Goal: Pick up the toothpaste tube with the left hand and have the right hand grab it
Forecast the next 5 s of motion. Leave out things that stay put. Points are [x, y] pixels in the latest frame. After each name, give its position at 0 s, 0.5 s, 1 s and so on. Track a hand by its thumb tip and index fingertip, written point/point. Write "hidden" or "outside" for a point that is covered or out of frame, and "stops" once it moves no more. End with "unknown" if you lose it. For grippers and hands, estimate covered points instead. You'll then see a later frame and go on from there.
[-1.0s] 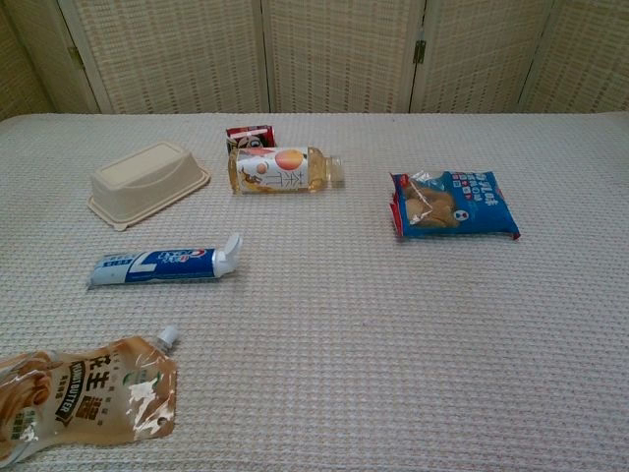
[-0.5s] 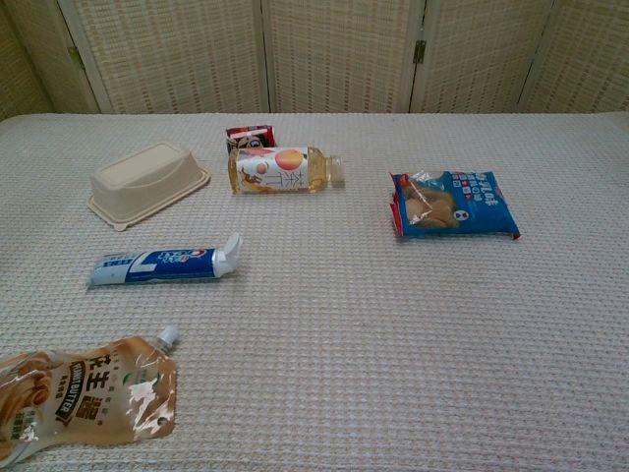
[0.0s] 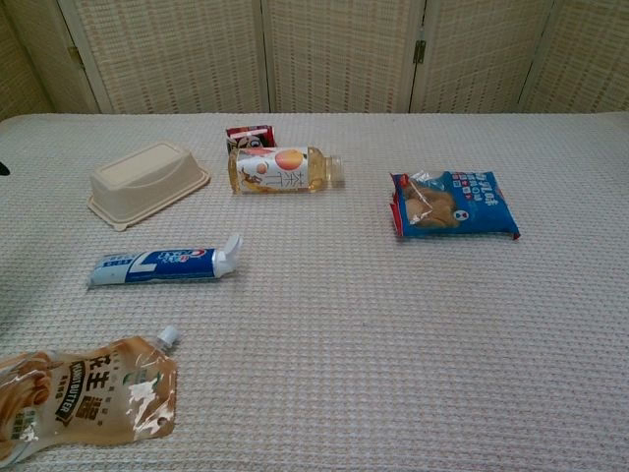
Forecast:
blue and white toothpaste tube: [165, 265] [165, 265] [165, 265] [166, 265] [166, 265] [169, 263] [181, 242] [215, 214] [253, 195] [260, 197] [255, 192]
left robot hand: [0, 236]/[9, 173] [67, 266]/[97, 210] [110, 279]/[146, 230] [123, 272]/[151, 231] [143, 278]/[168, 246] [154, 268]/[168, 249] [168, 254]/[175, 233] [199, 228]/[209, 202] [234, 209]/[243, 181] [241, 212]/[250, 183] [236, 208]/[244, 178]
right robot hand: outside outside outside outside outside outside outside outside [445, 202]/[368, 114] [398, 210]/[332, 134] [402, 214]/[345, 146]

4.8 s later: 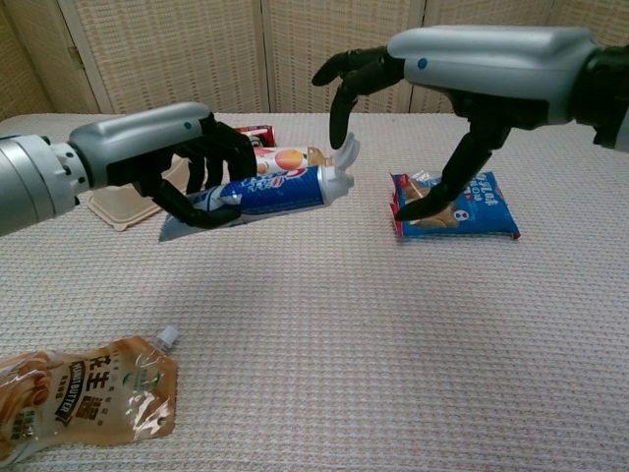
blue and white toothpaste tube: [258, 197] [250, 185] [256, 176] [279, 168] [287, 156] [288, 144] [286, 139] [282, 136] [269, 148] [232, 222] [196, 256]
left robot hand: [240, 211]/[249, 182] [229, 202]/[236, 171] [235, 197]/[239, 164] [258, 191]/[260, 157] [267, 182]/[268, 145] [271, 173]/[270, 133] [273, 167]/[271, 125] [272, 163]/[271, 119] [258, 174]/[259, 131] [221, 236]/[231, 206] [176, 261]/[209, 225]
right robot hand: [396, 216]/[336, 147] [411, 210]/[359, 144] [373, 151]/[338, 71] [288, 93]/[267, 4] [255, 69]/[243, 1] [241, 28]/[233, 0] [241, 10]/[231, 0] [248, 0]/[236, 0] [280, 0]/[270, 0] outside [524, 24]/[506, 0]

